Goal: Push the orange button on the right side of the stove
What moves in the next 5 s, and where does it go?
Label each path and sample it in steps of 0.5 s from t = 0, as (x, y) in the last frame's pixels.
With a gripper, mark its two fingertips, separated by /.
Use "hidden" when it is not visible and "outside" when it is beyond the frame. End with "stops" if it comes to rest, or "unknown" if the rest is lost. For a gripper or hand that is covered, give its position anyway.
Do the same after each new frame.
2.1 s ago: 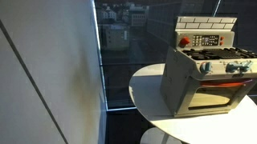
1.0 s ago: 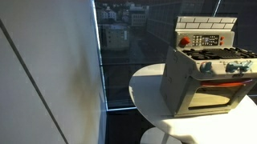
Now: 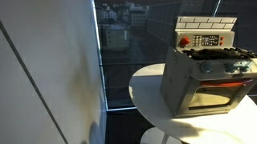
black robot gripper: outside outside outside outside (249, 26)/(255, 27) (240, 30)/(255, 31) (234, 32)/(252, 34) (233, 34)/(251, 36) (232, 35)/(250, 37) (231, 36)/(249, 38) (231, 38)/(249, 39)

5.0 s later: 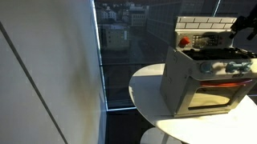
black robot gripper: (231, 38)/(249, 39) (231, 38)/(249, 40) (231, 38)/(248, 40) (229, 39)/(246, 40) (227, 39)/(244, 41) (226, 40)/(243, 41) (225, 40)/(242, 41) (225, 40)/(241, 41) (227, 40)/(244, 42) (236, 41)/(251, 43) (248, 41)/(255, 43)

